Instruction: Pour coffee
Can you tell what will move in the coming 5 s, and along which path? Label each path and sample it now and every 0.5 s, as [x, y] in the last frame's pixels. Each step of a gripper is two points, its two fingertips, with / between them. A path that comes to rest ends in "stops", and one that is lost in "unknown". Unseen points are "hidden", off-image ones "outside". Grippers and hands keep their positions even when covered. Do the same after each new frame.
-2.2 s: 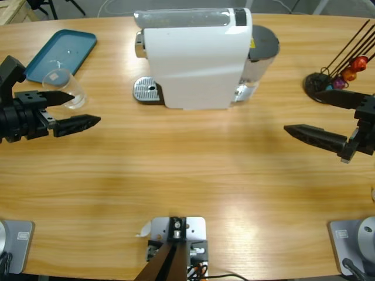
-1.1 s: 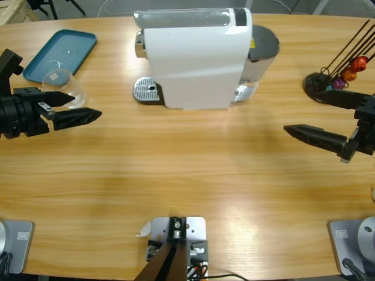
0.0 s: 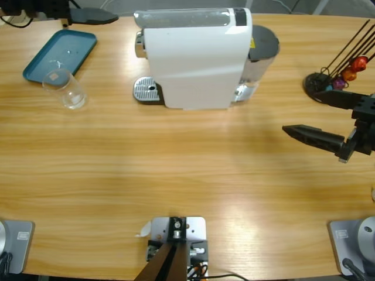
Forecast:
silver coffee machine lever: [182, 18] [182, 18] [183, 18] [198, 13] [213, 8] [224, 5] stops
robot's left gripper: [101, 12]/outside [122, 5]/[122, 2] [124, 5]/[124, 5] [123, 5]/[123, 5] outside outside/[12, 36] outside/[2, 91] outside/[13, 97] outside/[17, 94] outside/[21, 96] outside/[22, 96]
robot's right gripper: [301, 128]/[329, 99] [301, 129]/[329, 99] [301, 129]/[329, 99] [301, 129]/[329, 99] [301, 129]/[328, 99] [316, 118]/[349, 93] [370, 74]/outside [372, 55]/outside [364, 64]/outside [359, 65]/outside [360, 67]/[373, 69]

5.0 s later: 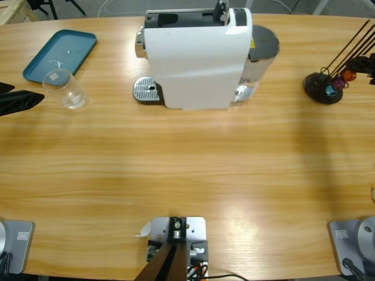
red coffee capsule: [359, 64] [357, 64] [357, 64] hidden [269, 31] [187, 6] [147, 6] [155, 10] [159, 11] [162, 9] [164, 12]
robot's left gripper: outside/[22, 96] outside/[22, 96] outside/[23, 96] outside/[24, 96] [0, 85]/[28, 97] [2, 86]/[29, 98] [2, 86]/[29, 98] [4, 87]/[31, 99] stops
robot's right gripper: [360, 67]/[373, 69] [366, 70]/[366, 70] outside outside [299, 35]/[299, 35] outside outside outside [173, 4]/[173, 4] [179, 1]/[179, 1] [180, 3]/[180, 3]

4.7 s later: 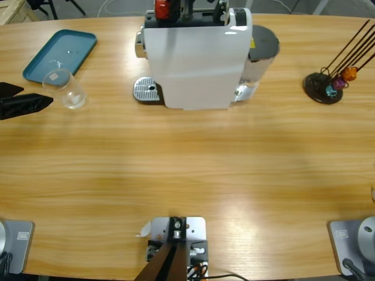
silver coffee machine lever: [224, 5] [224, 5] [224, 5] [224, 5] [224, 5] [224, 5] [223, 5] [218, 4] [209, 3] [185, 6] [182, 13]
red coffee capsule: [162, 9] [166, 15] [168, 16] hidden hidden hidden hidden hidden hidden hidden hidden
robot's right gripper: [179, 2]/[179, 2] [183, 8]/[183, 8] [186, 18]/[185, 2] [188, 30]/outside outside outside outside outside outside outside [165, 6]/[165, 6]

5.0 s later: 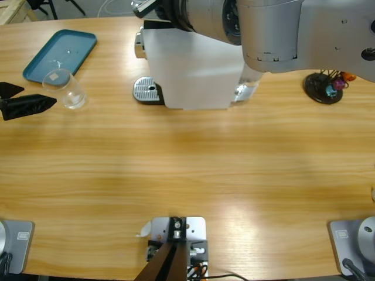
clear glass cup: [64, 89] [64, 89] [64, 89] [64, 89] [64, 89] [63, 89] [61, 88] [69, 88] [86, 83] [110, 76] [128, 76]
robot's left gripper: [5, 87]/[35, 100] [5, 87]/[35, 101] [6, 86]/[38, 99] [8, 72]/[46, 79] [18, 80]/[56, 87] [31, 87]/[66, 90] [38, 88]/[71, 91] [54, 88]/[63, 88] [86, 85]/[93, 87] [104, 63]/[111, 66] [123, 72]/[130, 76]
robot's right gripper: [165, 6]/[165, 6] [159, 23]/[159, 23] [166, 29]/[185, 12] [309, 106]/[340, 53] [328, 147]/[355, 98] [329, 147]/[356, 101] [329, 146]/[356, 100] [333, 144]/[360, 98] [334, 144]/[361, 98] [339, 144]/[366, 98] [343, 141]/[371, 97]

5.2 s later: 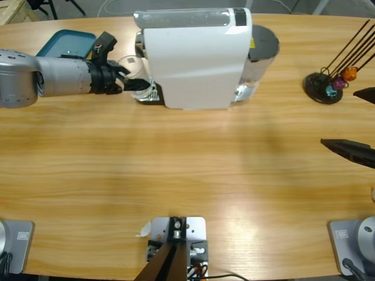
robot's left gripper: [130, 75]/[136, 79] [128, 72]/[150, 88] [124, 77]/[145, 94] [84, 83]/[107, 104] [22, 89]/[54, 113] outside/[35, 104] stops
robot's right gripper: [343, 140]/[372, 96] [343, 140]/[372, 96] [343, 140]/[372, 96] [340, 142]/[370, 97] [347, 36]/[347, 36] outside outside outside outside outside [249, 5]/[249, 5]

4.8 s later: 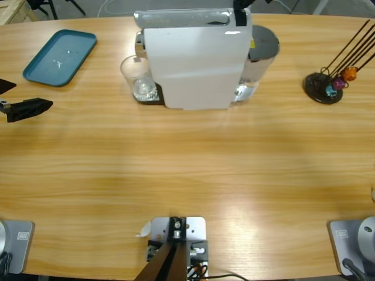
robot's right gripper: [245, 4]/[245, 4] [249, 5]/[249, 5] [248, 8]/[248, 8] outside outside outside [306, 15]/outside [339, 108]/outside [333, 131]/[363, 94] [329, 129]/[359, 94] [329, 129]/[359, 95]

